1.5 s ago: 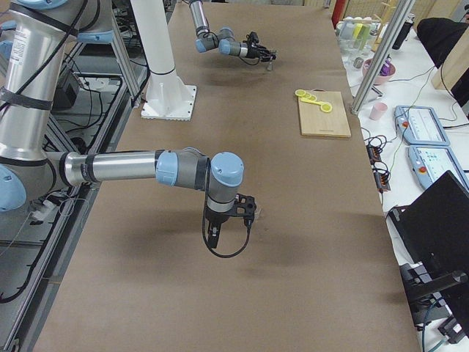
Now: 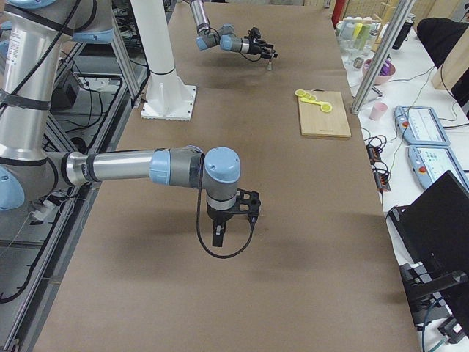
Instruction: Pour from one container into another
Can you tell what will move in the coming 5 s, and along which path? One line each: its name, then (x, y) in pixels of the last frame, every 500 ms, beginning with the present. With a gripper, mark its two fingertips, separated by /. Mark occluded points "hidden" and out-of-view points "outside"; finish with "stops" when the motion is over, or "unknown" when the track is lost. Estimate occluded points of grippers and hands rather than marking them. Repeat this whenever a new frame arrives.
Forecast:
robot's left gripper: (272, 50)/(276, 58) (277, 41)/(280, 50) (283, 34)/(285, 43) (294, 29)/(292, 40) (298, 19)/(294, 31) (311, 5)/(304, 17) outside/(304, 8) outside/(296, 0) outside outside outside

